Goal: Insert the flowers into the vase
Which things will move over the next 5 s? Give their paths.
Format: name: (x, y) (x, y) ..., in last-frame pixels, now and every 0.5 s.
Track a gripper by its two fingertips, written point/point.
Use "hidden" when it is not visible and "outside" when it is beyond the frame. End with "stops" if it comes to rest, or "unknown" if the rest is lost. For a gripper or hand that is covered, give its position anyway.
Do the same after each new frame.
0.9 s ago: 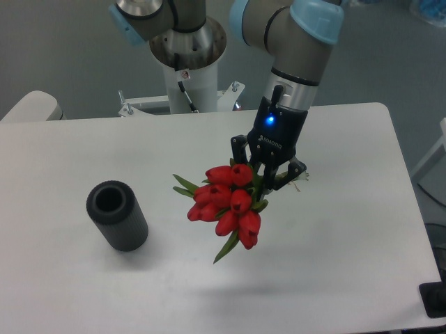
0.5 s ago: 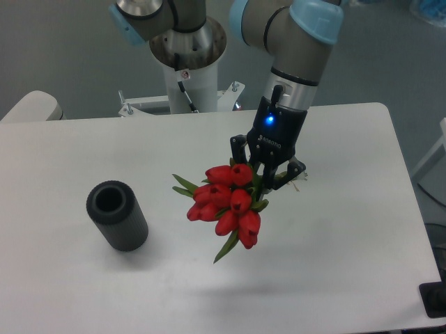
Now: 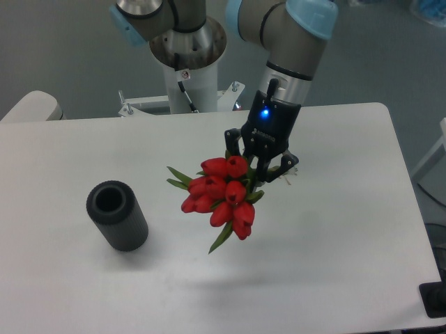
red tulip bouquet: (225, 194) (185, 196) (134, 187) (84, 178) (59, 163) (39, 150) (34, 147) (36, 160) (45, 175) (54, 184) (61, 190)
gripper: (252, 195)/(240, 188) (209, 199)/(195, 192) (158, 205)/(144, 195) (107, 195)/(95, 184) (88, 184)/(78, 172) (53, 172)/(45, 159) (45, 166)/(37, 152) (47, 180)/(40, 166) (58, 195)/(51, 183) (67, 197)/(61, 185) (74, 202)/(68, 191)

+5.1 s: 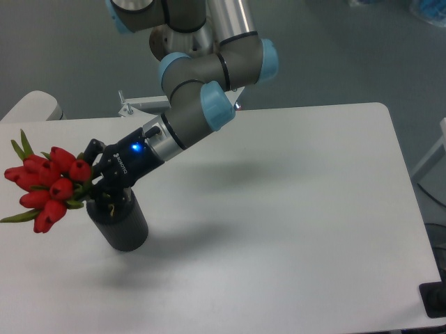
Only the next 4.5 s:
red tulip bouquet: (61, 191) (68, 192) (81, 193) (98, 194) (102, 193) stops
gripper: (74, 203)/(69, 192) (82, 206)/(76, 194) (94, 213)/(83, 190) (110, 217)/(90, 181) (125, 215)/(104, 180) (155, 209)/(131, 176) (233, 212)/(198, 185) (327, 213)/(283, 194) (396, 209)/(347, 191) (419, 195)/(375, 172)

